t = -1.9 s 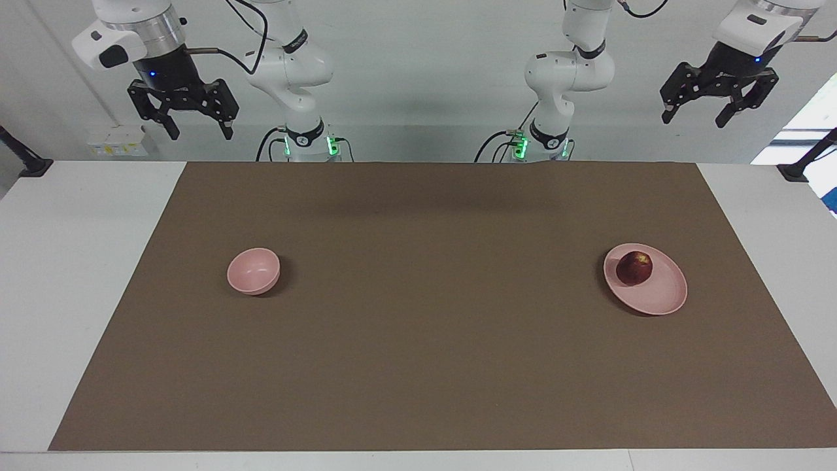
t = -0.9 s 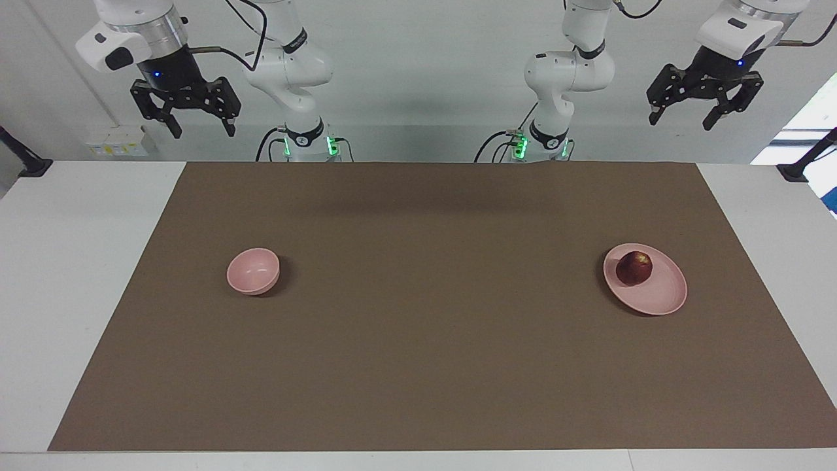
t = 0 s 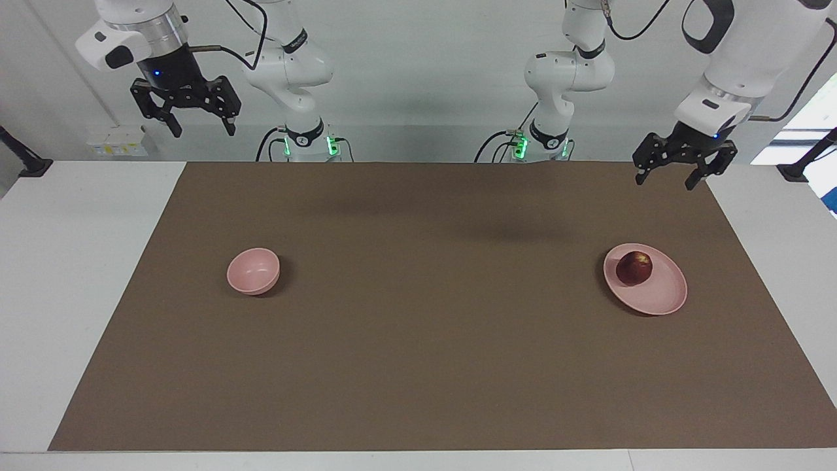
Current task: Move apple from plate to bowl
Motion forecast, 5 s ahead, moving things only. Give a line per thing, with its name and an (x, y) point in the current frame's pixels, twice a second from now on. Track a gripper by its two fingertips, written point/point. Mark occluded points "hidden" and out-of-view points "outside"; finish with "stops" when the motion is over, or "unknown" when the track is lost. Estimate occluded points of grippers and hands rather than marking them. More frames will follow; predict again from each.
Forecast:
dark red apple: (634, 268) (634, 268) (634, 268) (634, 268) (635, 268) (640, 263) (638, 243) (596, 212) (529, 197) (478, 184) (449, 181)
robot's left gripper: (641, 180)/(688, 184) (632, 229)/(675, 234) (630, 254)/(670, 259) (622, 265)/(659, 269) (624, 266)/(654, 270) (632, 267)/(658, 270) (634, 237)/(661, 241) (597, 206)/(618, 215) (524, 192)/(541, 205) (478, 174)/(493, 188) (451, 170)/(464, 187)
robot's right gripper: (181, 133)/(231, 132) (181, 133)/(231, 132) (181, 133)/(231, 132) (181, 133)/(231, 132) (181, 133)/(231, 132) (181, 133)/(231, 132) (181, 133)/(231, 131) (185, 123)/(234, 121) (218, 145)/(260, 145) (292, 170)/(321, 179) (358, 178)/(374, 197)

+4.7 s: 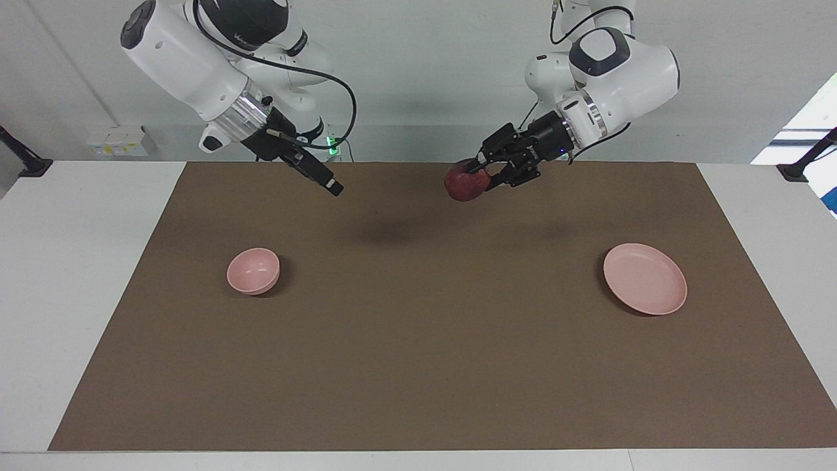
dark red apple: (466, 181) (437, 180) (428, 179) (428, 178) (428, 178) (428, 178) (425, 177) (386, 182) (310, 206) (256, 236) (246, 257)
robot's left gripper: (469, 171)/(483, 187) (438, 168)/(451, 186) (431, 166)/(444, 184) (429, 165)/(442, 183) (427, 164)/(440, 182) (427, 165)/(441, 183) (428, 158)/(446, 183) (452, 172)/(471, 195) (519, 202)/(554, 213) (612, 169)/(658, 176) (638, 150)/(687, 156)
robot's right gripper: (316, 177)/(339, 190) (384, 171)/(399, 192) (395, 164)/(409, 187) (410, 166)/(424, 187) (414, 167)/(428, 188) (417, 170)/(429, 188) (416, 169)/(429, 187) (377, 175)/(393, 190) (296, 202)/(321, 212) (239, 240)/(268, 244) (232, 254)/(260, 258)

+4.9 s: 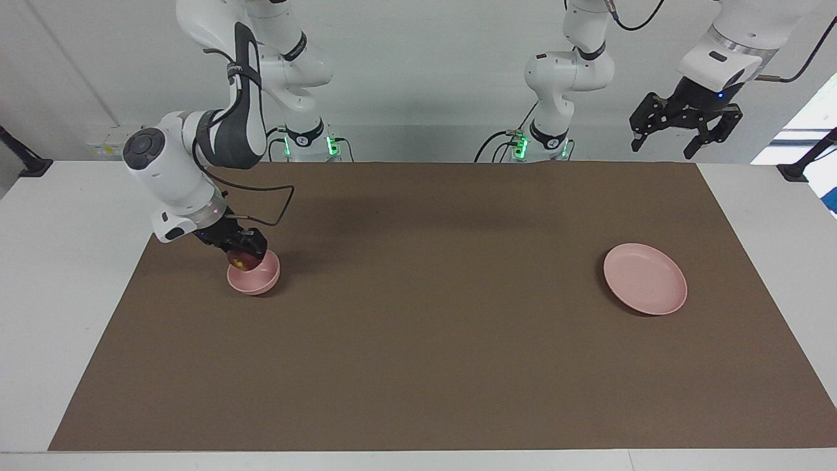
dark red apple: (246, 253) (246, 267) stops
robot's right gripper: (233, 251)/(261, 255) (233, 264)/(261, 269) (235, 268)/(263, 273) (237, 270)/(265, 274) (238, 271)/(266, 275) (234, 270)/(267, 275) (222, 259)/(258, 264) (211, 223)/(252, 228) (187, 165)/(231, 170) (180, 135)/(226, 138) (175, 132)/(222, 132)

